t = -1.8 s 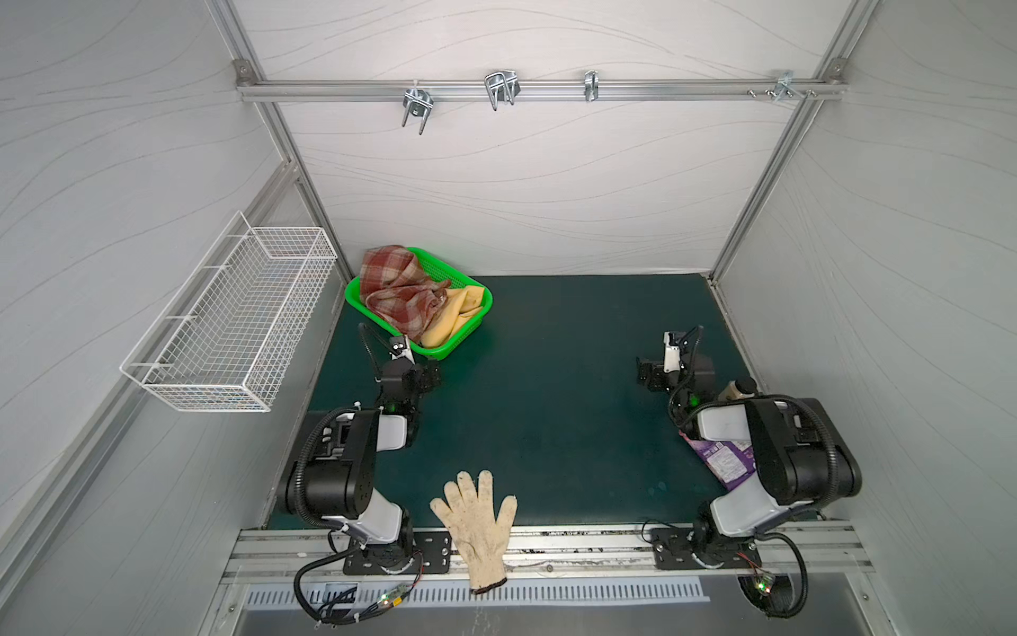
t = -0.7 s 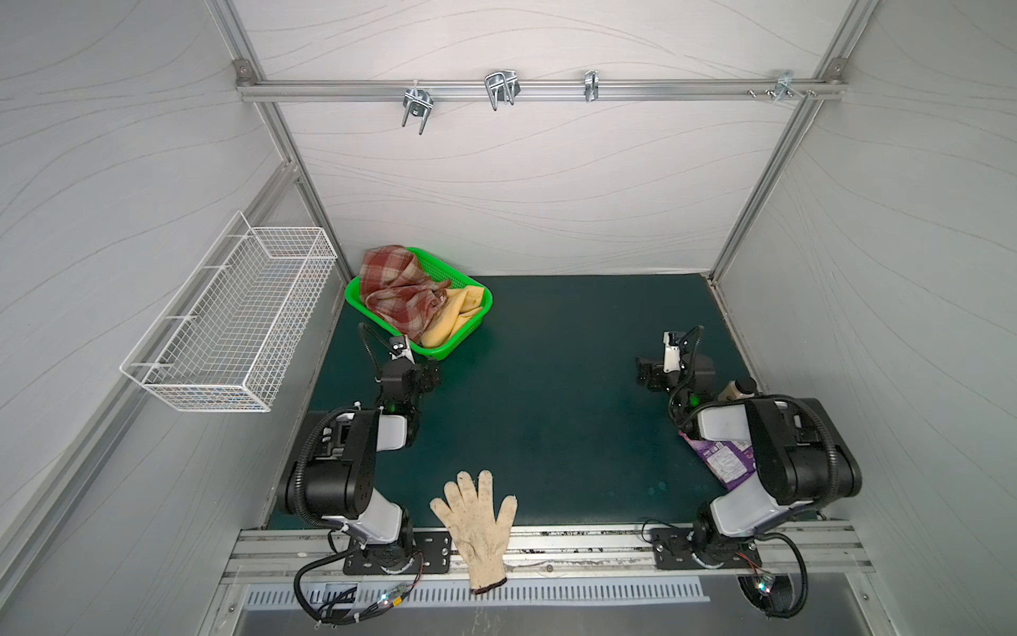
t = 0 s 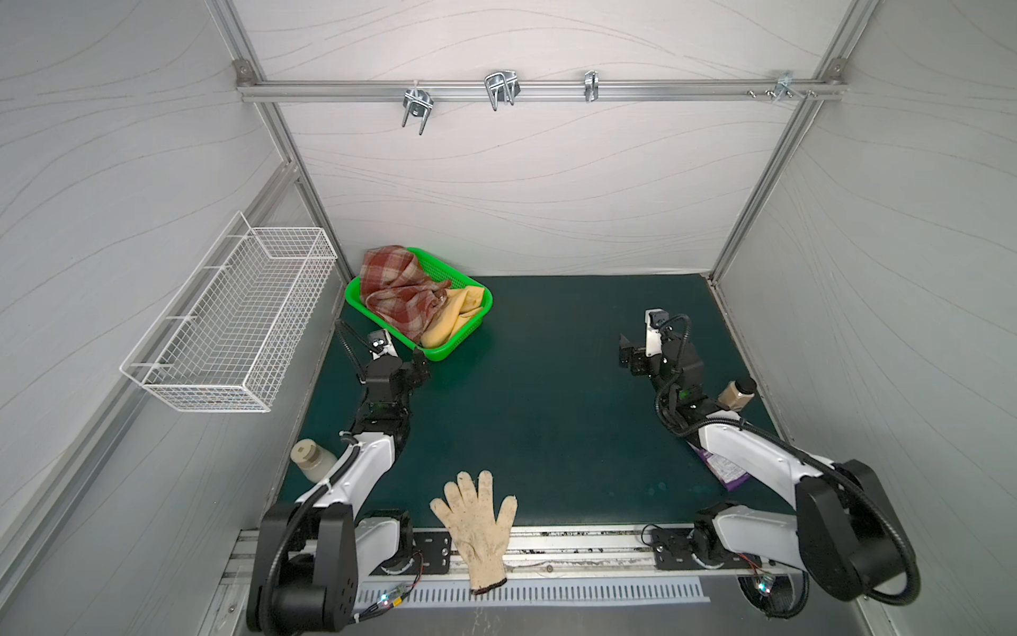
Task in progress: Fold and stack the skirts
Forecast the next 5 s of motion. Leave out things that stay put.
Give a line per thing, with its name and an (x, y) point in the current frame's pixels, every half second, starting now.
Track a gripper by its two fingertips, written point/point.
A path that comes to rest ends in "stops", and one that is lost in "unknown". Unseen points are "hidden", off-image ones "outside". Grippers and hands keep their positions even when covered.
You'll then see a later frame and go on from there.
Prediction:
red plaid skirt: (400, 291) (400, 291) (400, 291) (400, 291) (400, 291) (402, 291) (412, 291) (441, 291) (489, 294) (550, 321) (583, 363)
robot's left gripper: (375, 361)/(416, 349) (394, 326)/(433, 311) (413, 314)/(448, 298) (415, 322)/(442, 308) (422, 307)/(439, 299) (430, 306)/(432, 305) (434, 282)/(435, 282) (450, 257)/(451, 256) (507, 240)/(509, 239) (563, 243)/(564, 242) (597, 332)/(598, 331)
robot's right gripper: (621, 336)/(662, 331) (596, 328)/(634, 322) (586, 333)/(623, 329) (581, 339)/(617, 334) (578, 343)/(614, 340) (579, 349)/(614, 346) (574, 347)/(607, 344) (565, 340)/(598, 334) (580, 328)/(616, 321) (607, 320)/(646, 314) (626, 327)/(666, 326)

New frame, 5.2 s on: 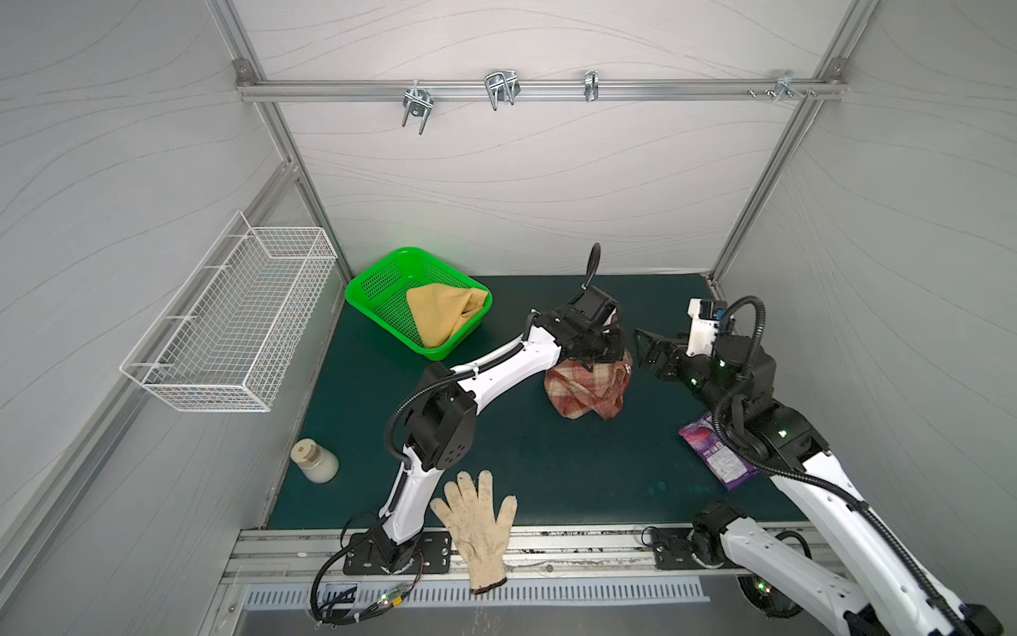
red plaid skirt: (588, 380) (590, 375) (586, 369) (586, 369) (586, 369) (586, 372) (581, 385) (578, 395) stops
robot's left gripper: (619, 351)/(620, 351) (592, 355)/(626, 352) (521, 339)/(554, 326) (514, 349)/(547, 336) (507, 353)/(539, 338) (507, 351)/(539, 336) (510, 338)/(542, 324) (537, 329)/(571, 335) (545, 356)/(571, 367) (556, 365)/(578, 377) (562, 369)/(570, 374)
robot's right gripper: (635, 331)/(676, 333) (640, 358)/(681, 363) (594, 387)/(632, 378) (566, 404)/(595, 383) (567, 408)/(592, 387) (583, 403)/(596, 394) (580, 407)/(583, 406) (578, 426)/(580, 425) stops

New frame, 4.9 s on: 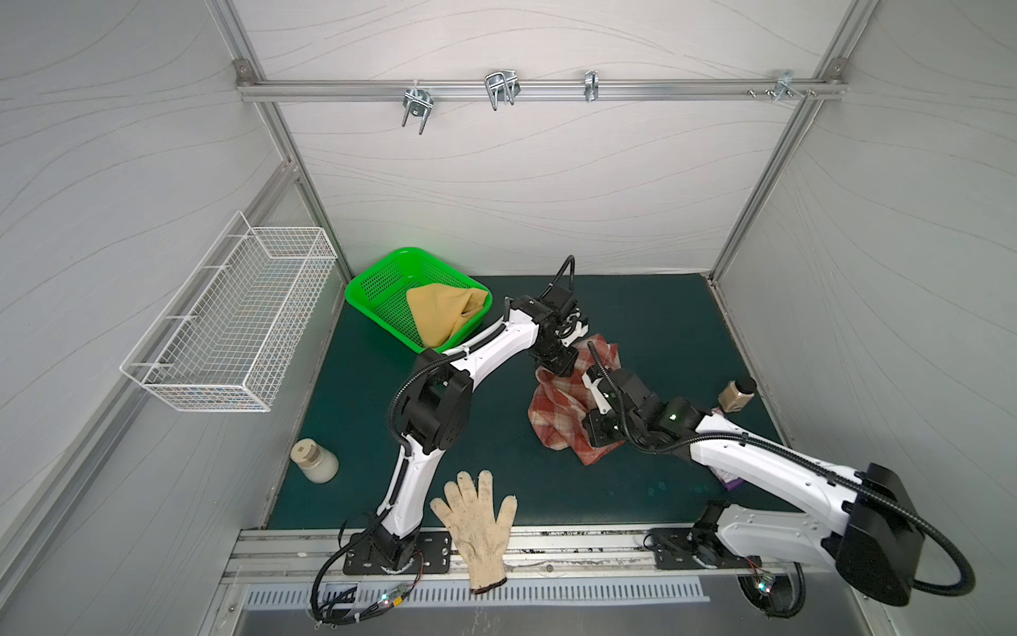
red plaid skirt: (578, 401) (582, 399) (565, 381) (569, 345) (561, 278) (546, 341) (528, 401) (524, 405) (526, 405) (532, 400) (538, 386)
robot's left gripper: (561, 367)/(573, 375) (558, 350)/(559, 350) (518, 319)/(518, 319) (509, 277)/(510, 277) (511, 213)/(512, 212) (495, 343)/(496, 342) (455, 395)/(459, 392) (422, 416)/(447, 392) (460, 388)/(490, 368) (469, 377)/(499, 358) (488, 362)/(517, 344)
robot's right gripper: (584, 424)/(586, 423) (585, 411)/(587, 410) (602, 356)/(605, 355) (597, 276)/(600, 275) (621, 237)/(624, 236) (610, 369)/(613, 369) (587, 425)/(610, 421) (576, 406)/(613, 407) (579, 410)/(614, 420) (579, 381)/(609, 396) (576, 342)/(605, 356)

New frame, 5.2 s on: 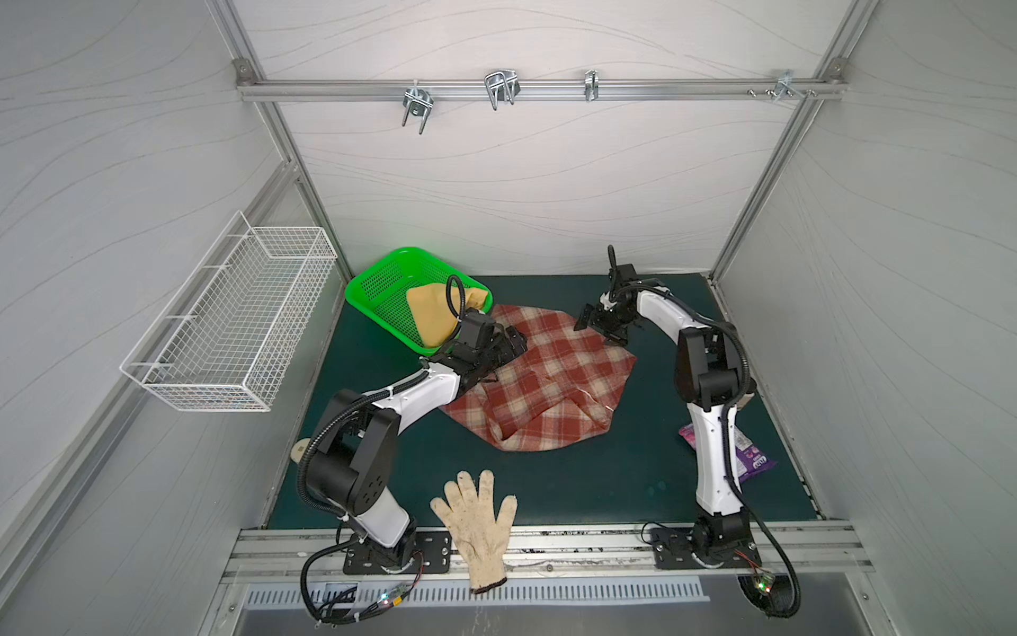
robot's left gripper: (496, 356)/(525, 338) (497, 352)/(525, 334) (477, 386)/(505, 367) (482, 382)/(505, 368) (478, 381)/(496, 374) (476, 384)/(493, 379) (479, 377)/(502, 371) (482, 383)/(491, 381) (480, 373)/(481, 372) (464, 399)/(465, 398) (464, 398)/(465, 398)
robot's right gripper: (577, 329)/(604, 343) (593, 321)/(622, 336) (565, 357)/(596, 364) (564, 378)/(596, 382) (562, 380)/(594, 384) (561, 382)/(593, 386) (559, 385)/(590, 389) (559, 384)/(590, 388) (562, 382)/(592, 384) (564, 400)/(594, 398) (566, 399)/(598, 397)

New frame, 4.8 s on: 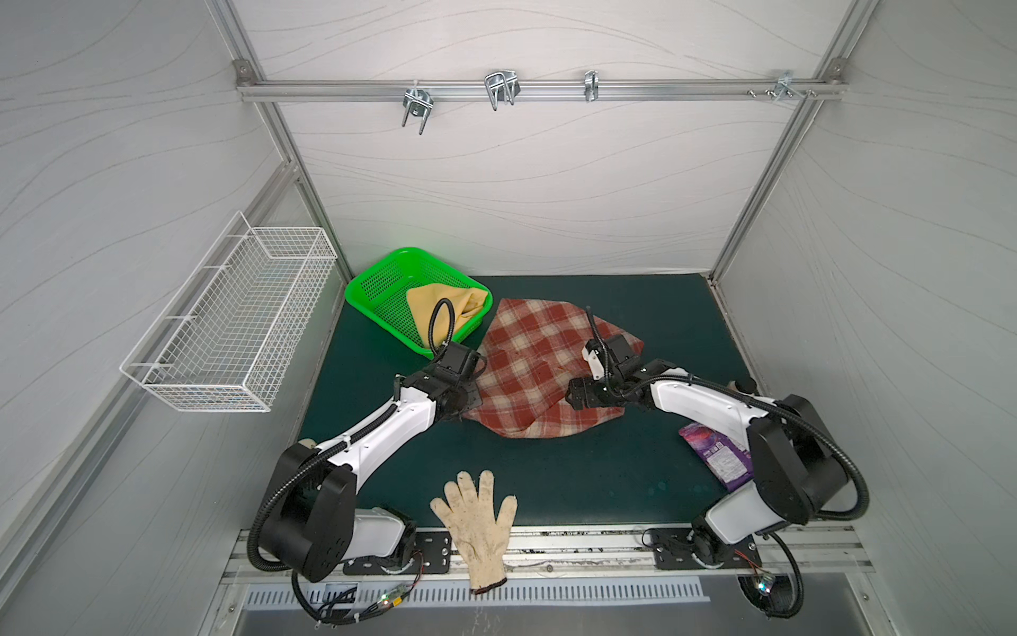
red plaid skirt: (550, 369) (550, 369) (548, 369) (541, 370) (535, 365) (558, 321) (602, 269) (556, 364) (550, 386) (555, 370) (561, 355)
robot's left gripper: (463, 398)/(464, 398) (464, 398)/(465, 398) (465, 398)/(465, 398) (460, 392)/(461, 392) (441, 347)/(442, 346) (490, 239)/(491, 239) (507, 222)/(508, 221) (477, 309)/(478, 309) (452, 362)/(453, 361) (455, 343)/(456, 343) (450, 362)/(451, 361)
robot's right gripper: (566, 398)/(597, 395) (569, 396)/(592, 394) (581, 396)/(582, 396) (587, 373)/(588, 373) (595, 373)/(596, 373) (631, 276)/(632, 277) (643, 208)/(644, 208) (626, 325)/(627, 325) (621, 372)/(622, 372) (616, 361)/(617, 361) (611, 379)/(612, 379)

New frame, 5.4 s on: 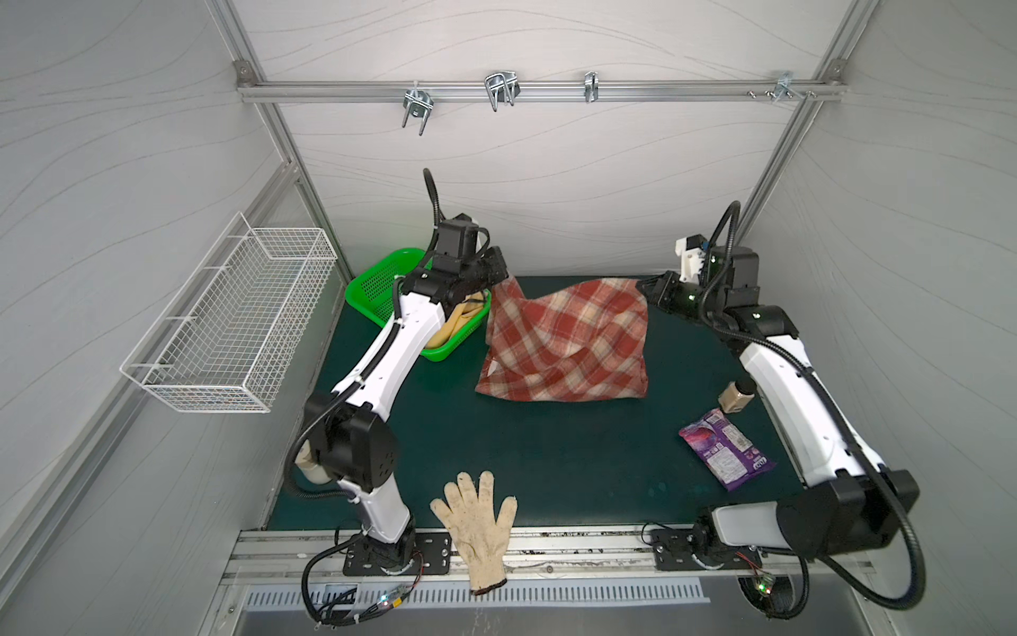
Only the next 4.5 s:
red plaid skirt: (566, 342) (589, 261) (570, 331) (550, 401) (548, 402) (548, 402) (548, 395) (547, 382) stops
robot's left gripper: (501, 265)/(502, 265) (512, 191)/(512, 191) (484, 328)/(485, 327) (437, 403)/(448, 395) (429, 411)/(458, 387) (472, 388)/(499, 368) (479, 398)/(506, 379) (500, 365)/(527, 348) (503, 344)/(531, 327) (490, 394)/(518, 377)
robot's right gripper: (635, 285)/(636, 286) (658, 187)/(659, 187) (621, 356)/(622, 356) (591, 430)/(616, 432) (609, 376)/(643, 387) (610, 368)/(640, 383) (608, 361)/(634, 379) (599, 323)/(621, 344) (608, 314)/(632, 333) (605, 399)/(636, 410)

